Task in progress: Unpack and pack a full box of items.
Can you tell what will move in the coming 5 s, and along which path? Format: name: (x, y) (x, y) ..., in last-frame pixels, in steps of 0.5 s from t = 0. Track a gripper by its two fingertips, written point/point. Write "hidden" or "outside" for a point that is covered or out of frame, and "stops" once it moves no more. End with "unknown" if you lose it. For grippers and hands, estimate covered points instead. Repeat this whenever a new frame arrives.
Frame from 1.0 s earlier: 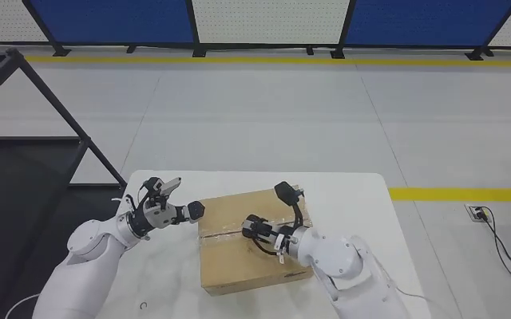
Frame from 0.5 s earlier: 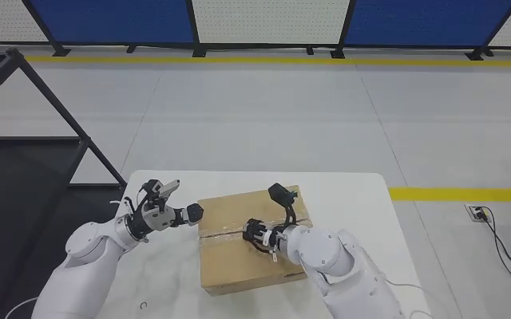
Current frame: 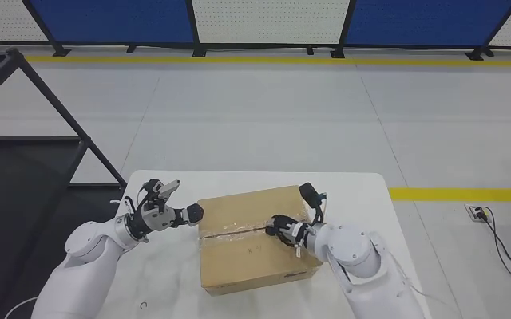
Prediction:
robot's left gripper: (203, 213)/(176, 180) (202, 214)/(173, 181) (202, 215)/(173, 182) (199, 218)/(169, 186) (194, 218)/(163, 186) (182, 217)/(145, 188) (179, 219)/(140, 190) (186, 218)/(150, 188) (197, 233)/(172, 200) (198, 240)/(182, 206) (195, 233)/(172, 200)
robot's right gripper: (266, 221)/(266, 221) (292, 212)/(292, 213) (292, 214)/(292, 214) (257, 221)/(257, 221) (240, 229)/(240, 229) (216, 232)/(216, 232) (203, 231)/(203, 231) (212, 226)/(212, 226) (240, 219)/(240, 220) (261, 217)/(261, 217) (279, 214)/(279, 214)

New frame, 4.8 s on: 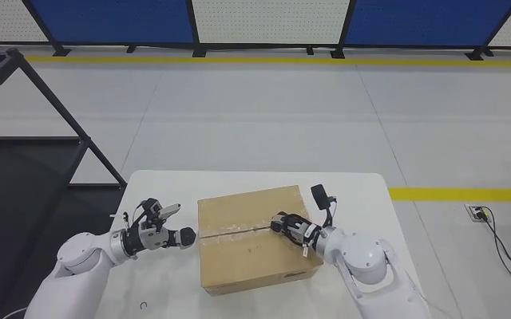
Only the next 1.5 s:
robot's left gripper: (195, 237)/(177, 204) (192, 227)/(162, 195) (198, 228)/(170, 195) (207, 223)/(179, 190)
robot's right gripper: (272, 216)/(272, 216) (295, 210)/(295, 210) (316, 200)/(316, 200) (350, 182)/(343, 204)

